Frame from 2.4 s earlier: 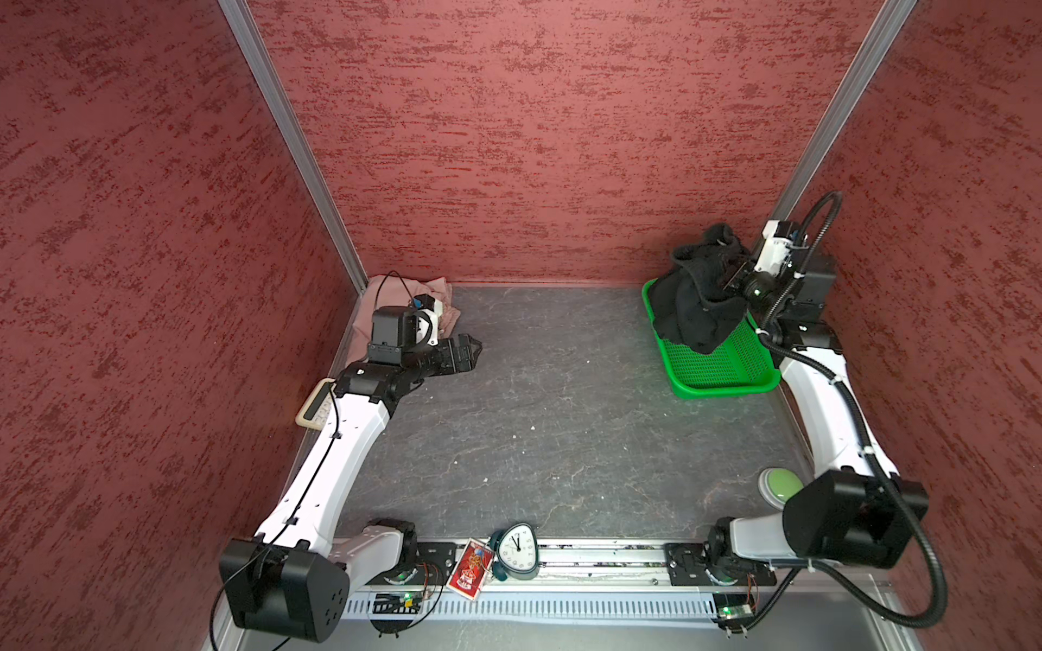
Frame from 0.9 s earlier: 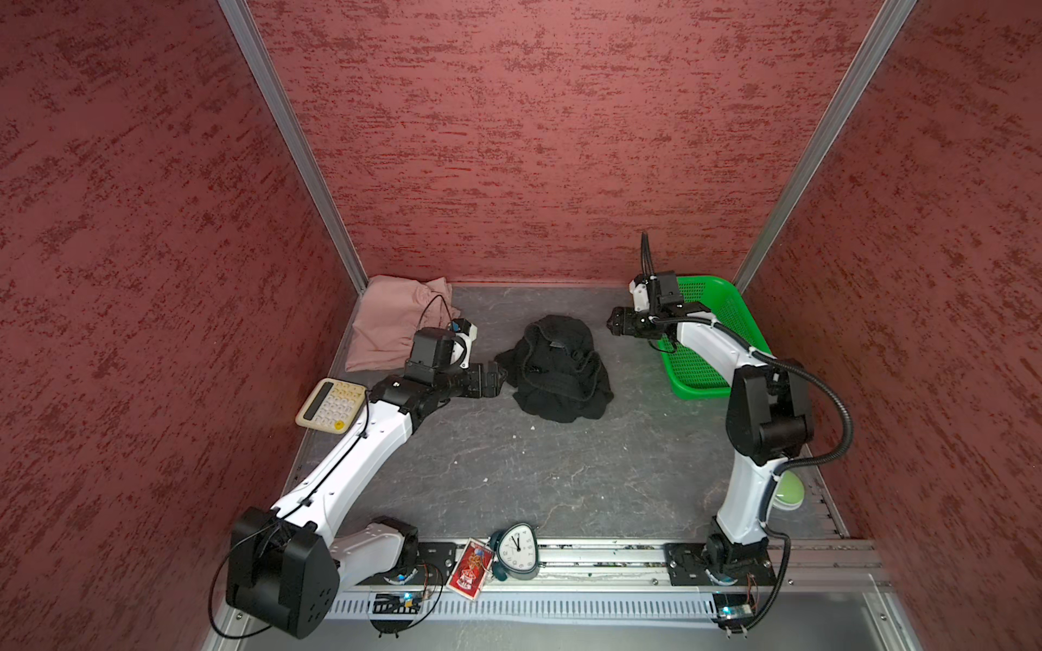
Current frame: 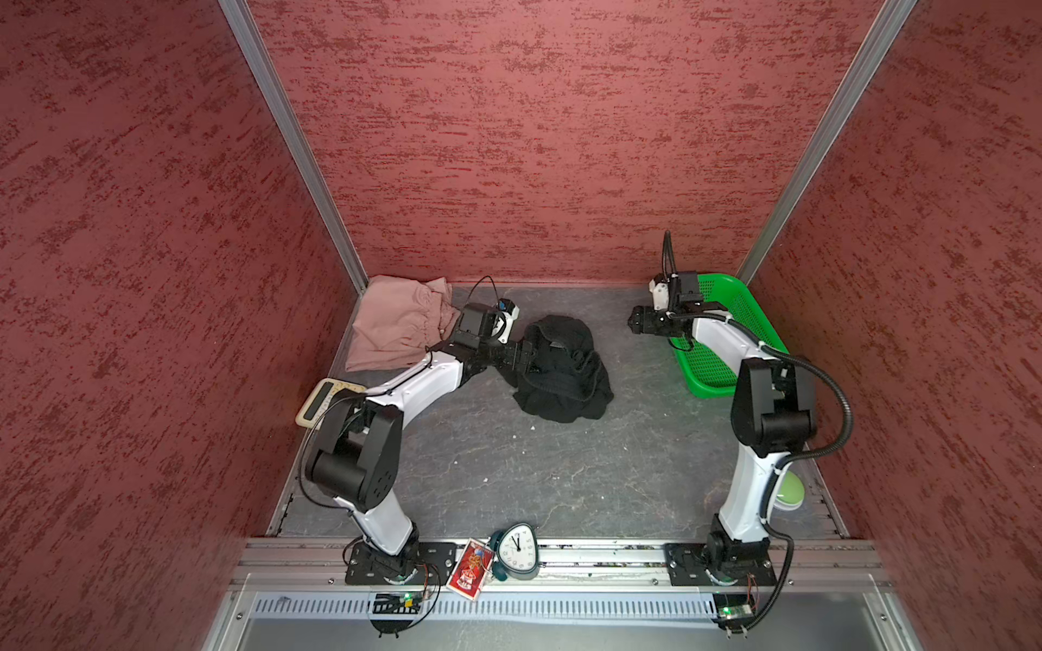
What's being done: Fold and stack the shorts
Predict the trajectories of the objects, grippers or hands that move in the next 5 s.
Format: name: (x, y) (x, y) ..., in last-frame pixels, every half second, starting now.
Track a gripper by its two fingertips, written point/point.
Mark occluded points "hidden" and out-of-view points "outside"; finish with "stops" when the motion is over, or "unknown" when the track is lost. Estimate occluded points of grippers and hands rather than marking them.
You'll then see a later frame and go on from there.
black shorts: (557, 369) (557, 369) (557, 369) (557, 369) (567, 356) (556, 334) (561, 352) (564, 319) (554, 290) (540, 344) (529, 378)
robot's left gripper: (504, 345)/(536, 353) (513, 329)/(532, 333) (520, 332)/(536, 337) (527, 342)/(539, 346) (516, 329)/(517, 329) (496, 258)/(498, 258) (460, 294)/(462, 294) (468, 265)/(469, 265) (456, 237)/(457, 237) (438, 402)/(461, 397) (418, 421)/(460, 404)
robot's right gripper: (629, 322)/(656, 324) (603, 385)/(624, 384) (586, 377)/(600, 378) (590, 376)/(590, 376) (615, 347)/(616, 347) (638, 298)/(638, 297) (663, 282)/(664, 282) (619, 264)/(620, 264) (635, 243)/(636, 243) (640, 389)/(656, 388) (597, 398)/(622, 393)

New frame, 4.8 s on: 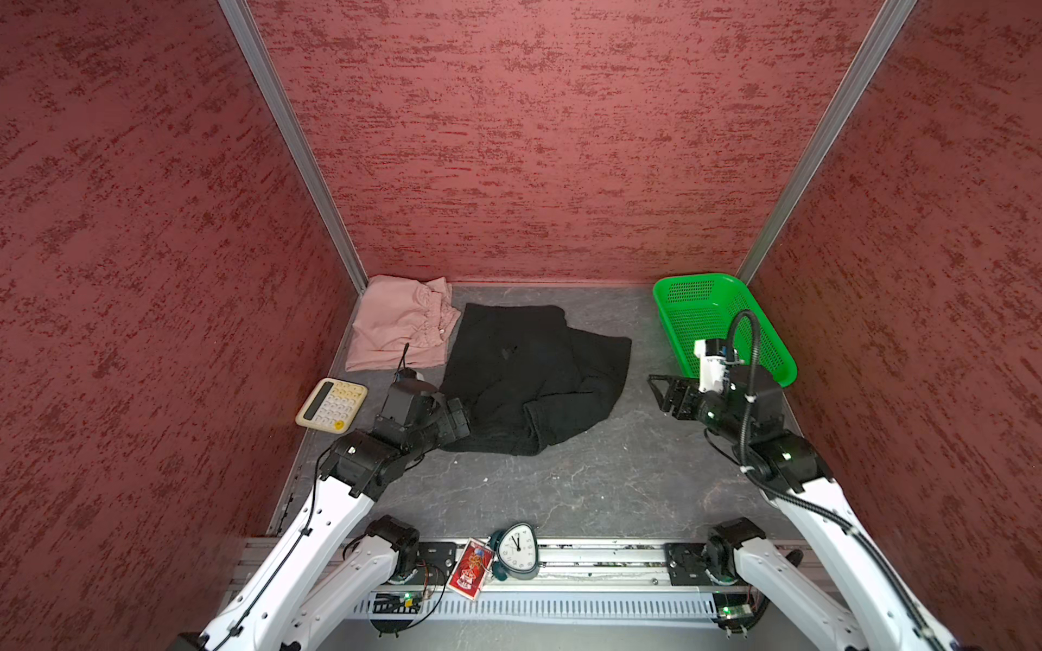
black shorts: (529, 378) (529, 378) (529, 377) (531, 374) (532, 373) (534, 380) (538, 394) (539, 397) stops
robot's left gripper: (426, 430)/(467, 412) (422, 415)/(463, 398) (439, 437)/(466, 427) (457, 438)/(483, 438) (480, 434)/(505, 441) (488, 443)/(489, 443) (462, 461)/(470, 461) (451, 421)/(495, 414) stops
robot's right gripper: (646, 380)/(670, 382) (529, 417)/(554, 399) (543, 434)/(558, 424) (569, 420)/(570, 420) (577, 418)/(577, 418) (590, 410)/(591, 410) (617, 434)/(623, 434) (593, 417)/(617, 416) (571, 439)/(592, 425) (591, 431)/(592, 431) (611, 471)/(635, 467)

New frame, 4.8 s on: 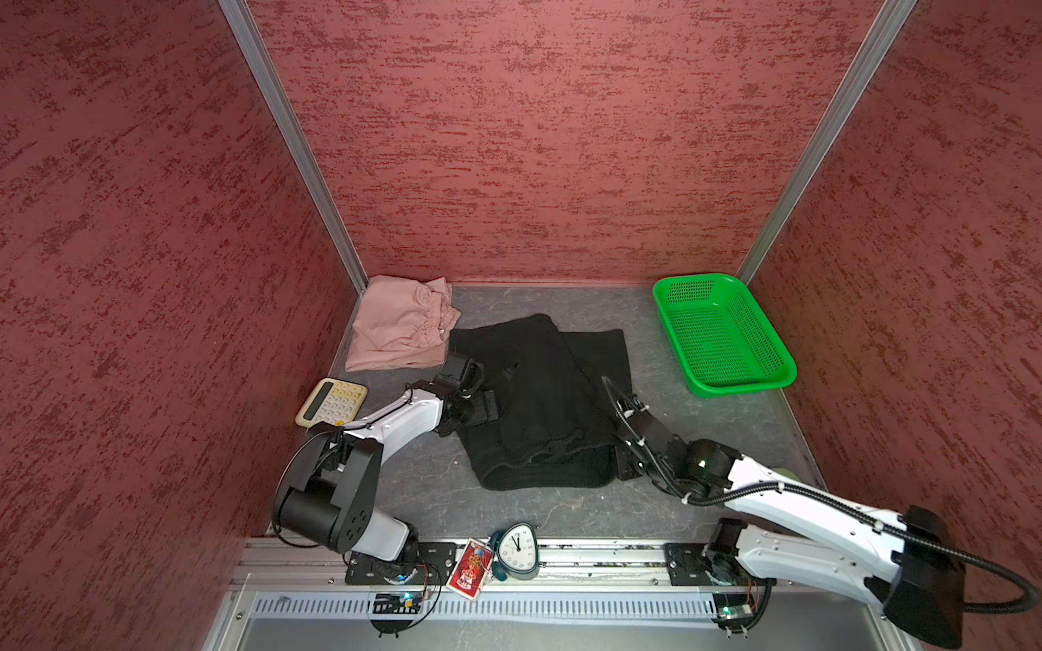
robot's left gripper: (459, 424)/(495, 412) (461, 403)/(497, 392) (507, 430)/(511, 429) (487, 477)/(487, 476) (476, 433)/(491, 427) (454, 408)/(487, 394) (474, 384)/(503, 373) (495, 332)/(525, 326) (465, 412)/(492, 406) (469, 468)/(495, 468) (464, 453)/(490, 458)
robot's right gripper: (612, 451)/(615, 450) (596, 442)/(612, 438) (582, 427)/(598, 426) (612, 478)/(619, 480) (599, 434)/(622, 436) (585, 379)/(607, 380) (606, 405)/(624, 409) (612, 376)/(632, 378) (555, 353)/(575, 348) (557, 357)/(577, 352) (584, 443)/(609, 432)

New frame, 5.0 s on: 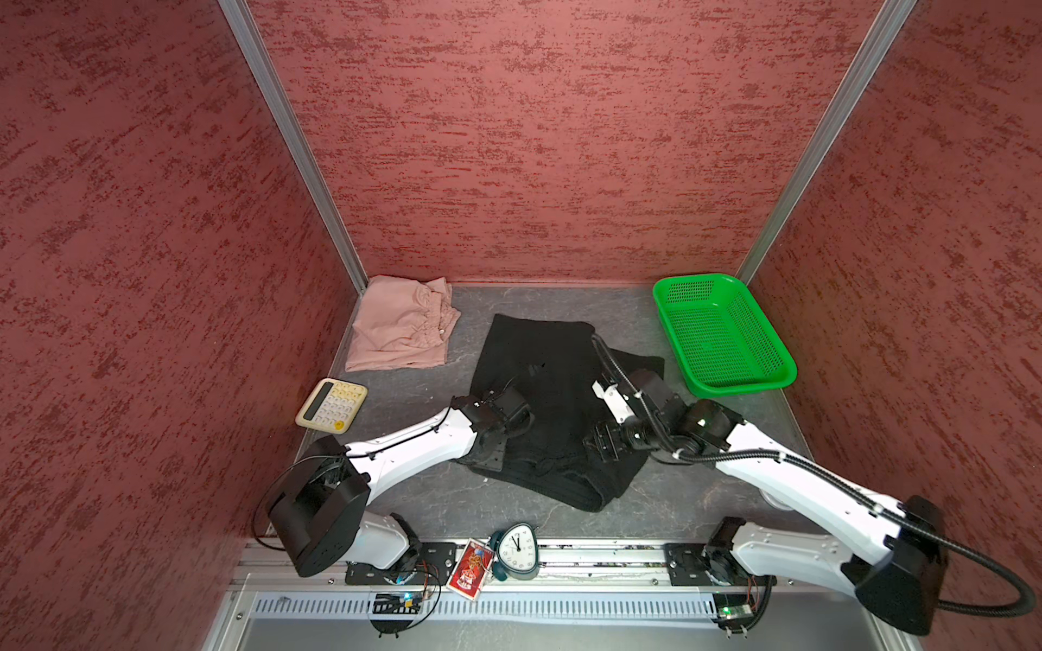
black shorts: (558, 410) (558, 410) (549, 409) (540, 409) (531, 409) (531, 409) (533, 409) (546, 413) (548, 413) (549, 413) (575, 413)
robot's left gripper: (464, 453)/(490, 458) (475, 454)/(476, 455) (458, 435)/(459, 435) (439, 448)/(441, 446) (425, 441)/(433, 434) (411, 421)/(441, 394) (429, 419)/(462, 398) (452, 385)/(487, 370) (441, 429)/(475, 408) (447, 446)/(480, 424) (458, 431)/(489, 411)
robot's right gripper: (584, 443)/(609, 432) (591, 493)/(612, 482) (585, 501)/(600, 490) (584, 446)/(613, 437) (589, 413)/(618, 413) (572, 377)/(594, 376) (605, 393)/(619, 396) (638, 406)/(656, 414) (560, 336)/(584, 333) (547, 330)/(566, 327) (601, 336)/(601, 336)

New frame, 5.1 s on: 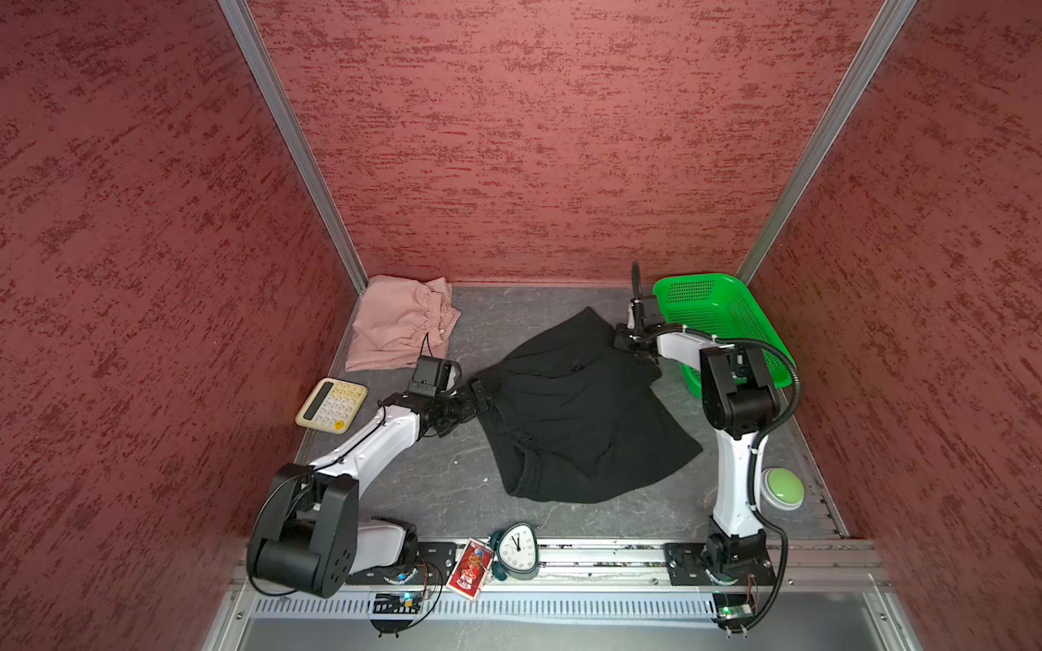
black shorts: (581, 413) (591, 413) (591, 413) (590, 413) (576, 400) (573, 387) (571, 384) (571, 385) stops
robot's left gripper: (462, 419)/(493, 400) (504, 388)/(528, 381) (492, 405)/(516, 398) (501, 396)/(523, 388) (496, 359)/(497, 359) (489, 338)/(490, 338) (470, 332)/(499, 323) (487, 386)/(514, 378) (487, 420)/(515, 414) (492, 424)/(515, 419) (491, 428)/(492, 427)
robot's right gripper: (619, 340)/(619, 340) (632, 338)/(632, 338) (628, 328)/(628, 328) (624, 326)/(625, 327) (629, 319)/(629, 319) (631, 282)/(631, 282) (611, 289)/(633, 294) (630, 335)/(653, 339) (647, 418)/(669, 425) (647, 416)/(652, 417) (662, 404)/(663, 404)

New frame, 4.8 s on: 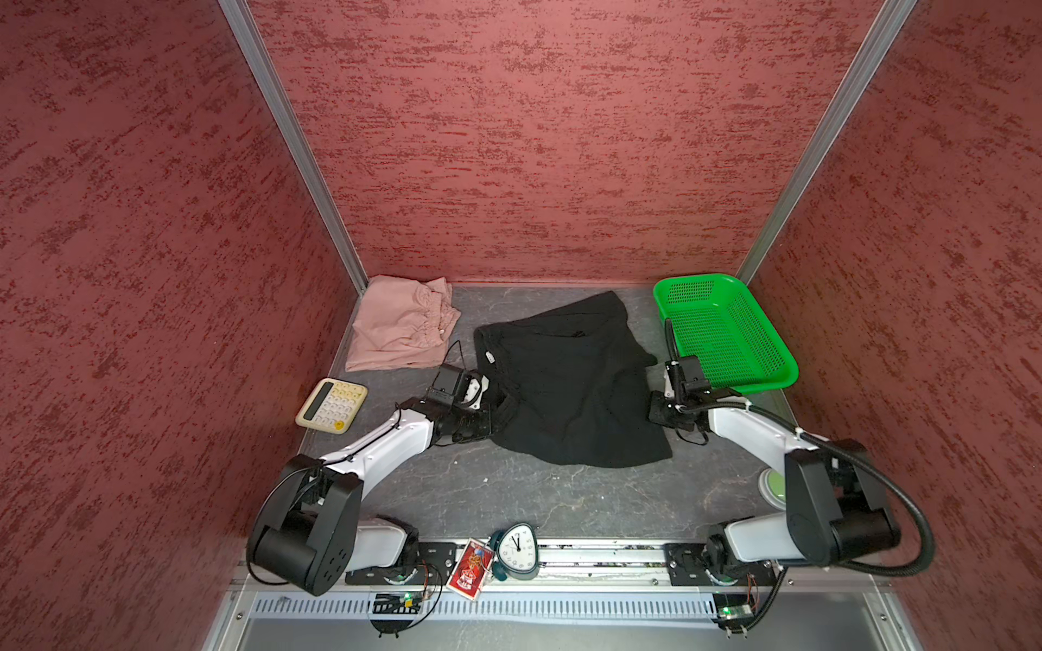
black shorts: (571, 386) (588, 394) (589, 395) (589, 398) (587, 412) (586, 418) (586, 418) (586, 418) (578, 407) (573, 397) (570, 392)
robot's left gripper: (500, 428)/(501, 428) (482, 423)/(498, 419) (506, 417)/(531, 415) (517, 418)/(518, 418) (489, 448)/(498, 446) (478, 384)/(513, 376) (492, 372)/(517, 366) (501, 367)/(506, 366) (492, 346)/(492, 346) (481, 328)/(481, 328) (455, 325)/(487, 317)
robot's right gripper: (654, 413)/(654, 413) (678, 416)/(678, 416) (672, 424)/(673, 424) (675, 416)/(675, 416) (678, 452)/(691, 461) (646, 376)/(670, 384) (629, 329)/(645, 332) (629, 331)/(630, 331) (630, 316)/(631, 316) (631, 299)/(631, 299) (617, 291)/(642, 294)

